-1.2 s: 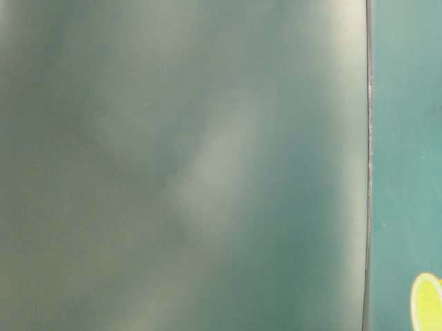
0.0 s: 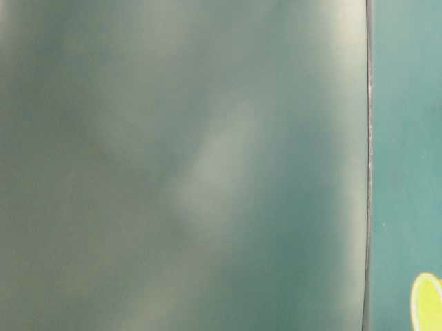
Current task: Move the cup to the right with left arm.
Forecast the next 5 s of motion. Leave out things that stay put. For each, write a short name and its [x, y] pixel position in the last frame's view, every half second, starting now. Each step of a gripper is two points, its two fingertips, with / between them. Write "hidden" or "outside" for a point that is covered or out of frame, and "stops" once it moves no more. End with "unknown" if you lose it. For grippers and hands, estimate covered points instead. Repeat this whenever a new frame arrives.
yellow-orange plastic cup: [430, 304] [430, 304] [430, 304] [430, 304] [430, 304] [424, 298] [418, 291] [411, 283] [391, 201] [384, 96] [382, 21]
black robot gripper: outside outside outside outside outside outside outside [441, 288]/[425, 270] [435, 191]/[407, 191] [423, 76]/[396, 90] outside

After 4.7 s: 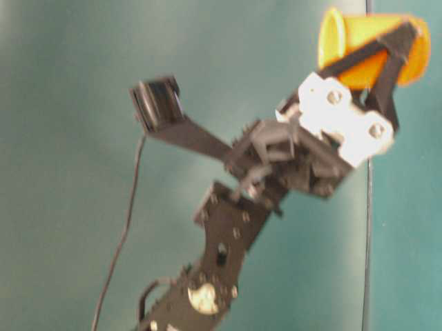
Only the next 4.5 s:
yellow-orange plastic cup: [374, 50] [387, 1] hidden hidden hidden hidden hidden hidden hidden hidden

